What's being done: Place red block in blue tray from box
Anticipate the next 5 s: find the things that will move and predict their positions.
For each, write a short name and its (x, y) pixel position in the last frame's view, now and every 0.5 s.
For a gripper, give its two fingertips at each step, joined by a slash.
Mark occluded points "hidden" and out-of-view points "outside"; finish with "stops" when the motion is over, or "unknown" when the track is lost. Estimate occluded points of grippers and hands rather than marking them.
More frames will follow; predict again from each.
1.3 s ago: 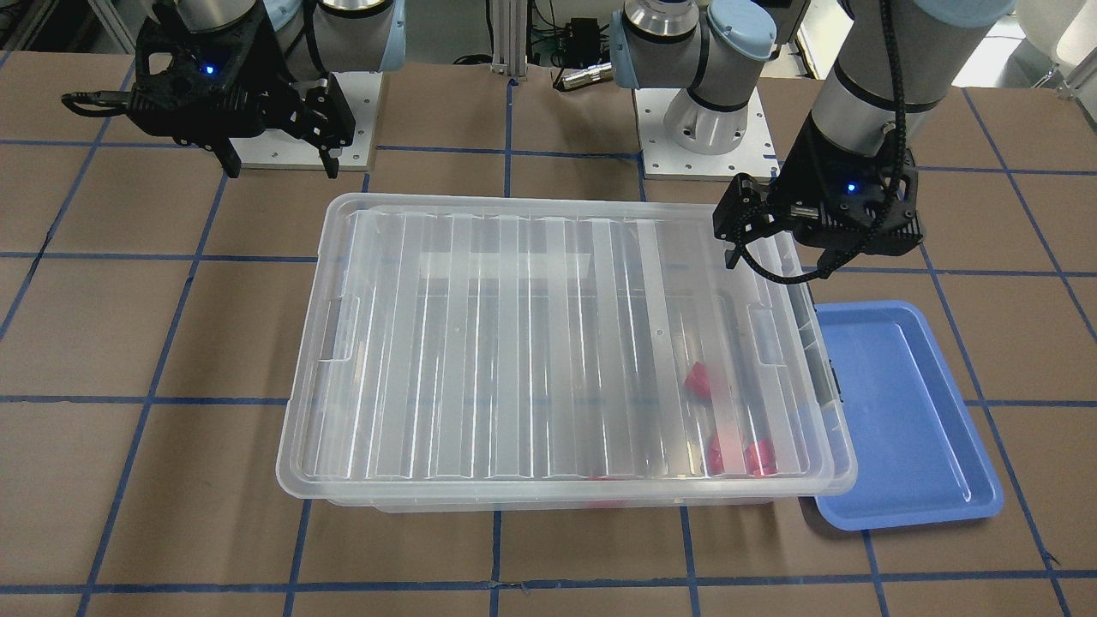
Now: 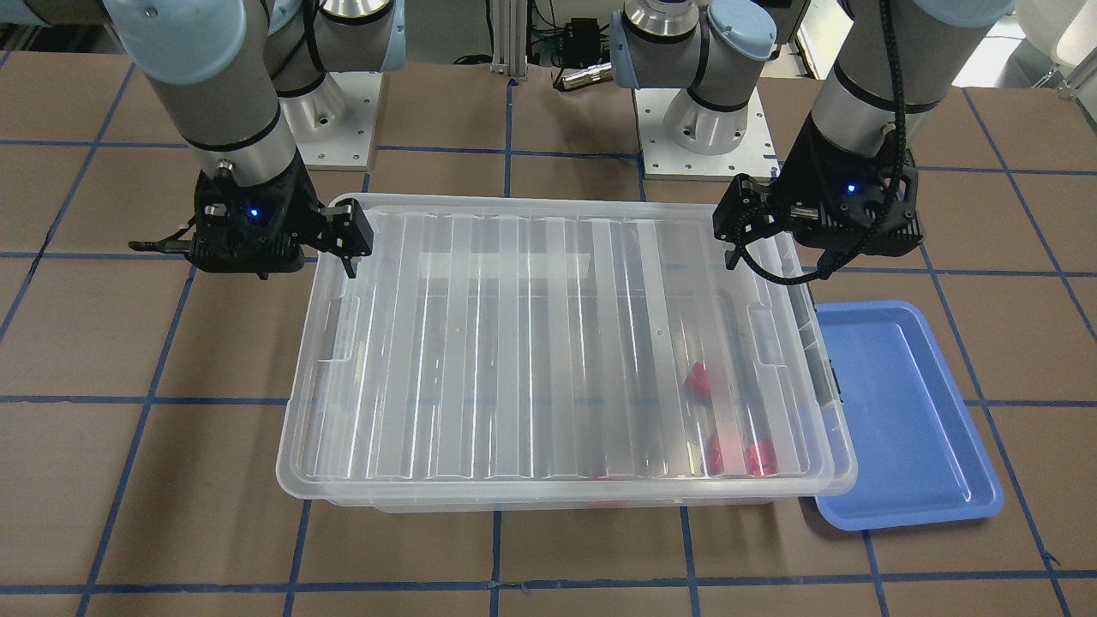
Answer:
clear plastic box lid: (562, 343) (515, 343) (468, 343) (421, 343) (405, 342) (392, 341) stops
robot's left gripper: (814, 275)/(730, 266) (814, 275)/(730, 266) (815, 275)/(730, 265) (815, 275)/(731, 265) (815, 275)/(731, 266) (819, 288)/(737, 284) (774, 330)/(713, 353) (738, 351)/(689, 382) (723, 362)/(681, 397) (718, 371)/(677, 407) (712, 380)/(683, 405)
robot's right gripper: (352, 279)/(273, 280) (338, 302)/(261, 300) (275, 309)/(195, 304) (171, 307)/(85, 302) (152, 304)/(65, 300) (217, 236)/(123, 238) (331, 214)/(245, 211) stops

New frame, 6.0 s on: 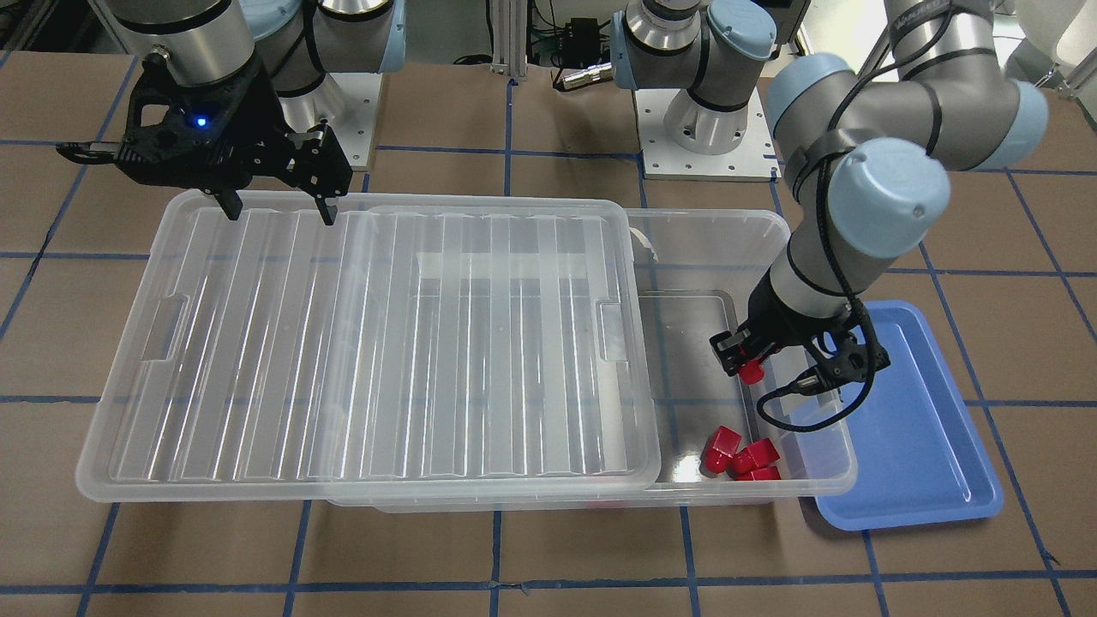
clear plastic box lid: (384, 341) (384, 341) (384, 341) (384, 341) (384, 341) (384, 341) (384, 341) (384, 341) (384, 341) (399, 341) (449, 343)
red block: (747, 365) (850, 355) (947, 347) (921, 410) (903, 436) (893, 439) stops
robot's left gripper: (748, 364)/(725, 372) (856, 327)/(829, 332) (951, 349)/(924, 349) (928, 422)/(905, 420) (917, 436)/(879, 434) (943, 389)/(878, 387) (881, 318)/(801, 315) (767, 270)/(684, 266) (798, 268)/(717, 267) (803, 265)/(722, 263) (807, 263)/(725, 260)
robot's right gripper: (328, 217)/(241, 212) (328, 217)/(242, 212) (328, 217)/(241, 212) (328, 216)/(241, 211) (328, 216)/(241, 211) (320, 219)/(232, 213) (228, 230)/(137, 221) (104, 241)/(14, 237) (98, 280)/(16, 279) (126, 294)/(49, 295) (202, 304)/(125, 304)

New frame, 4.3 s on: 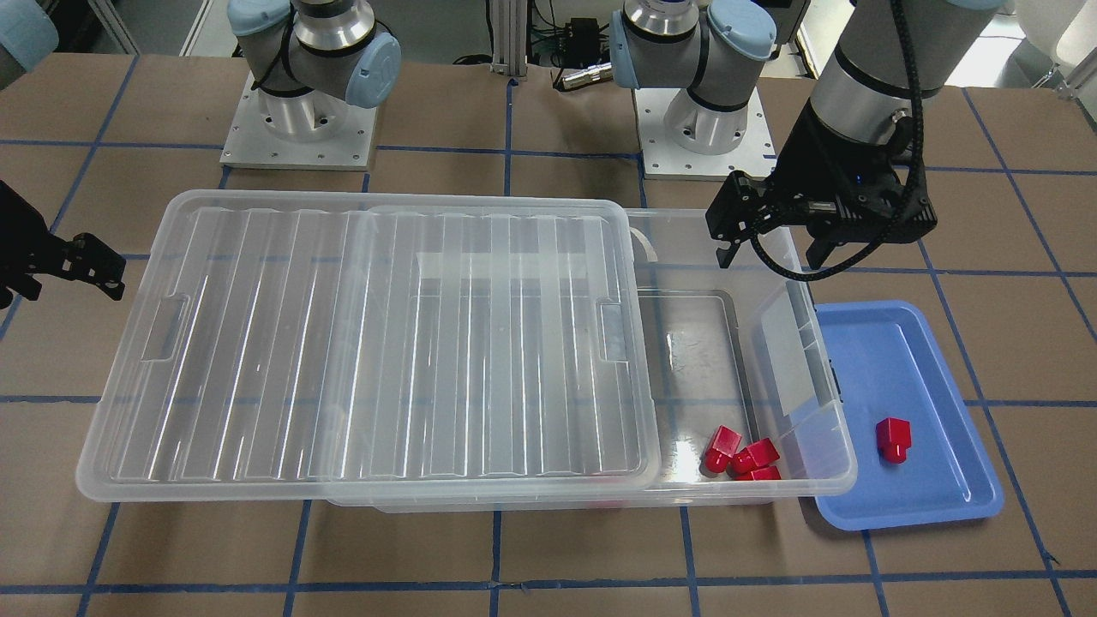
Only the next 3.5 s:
clear plastic box lid: (384, 341) (434, 342) (484, 343) (534, 344) stops
robot's right gripper: (117, 293)/(39, 293) (173, 302)/(96, 303) (265, 304)/(189, 304) (301, 303)/(225, 304) (283, 266)/(198, 266) (315, 188)/(223, 182) (331, 190)/(239, 185) (334, 191)/(242, 186)

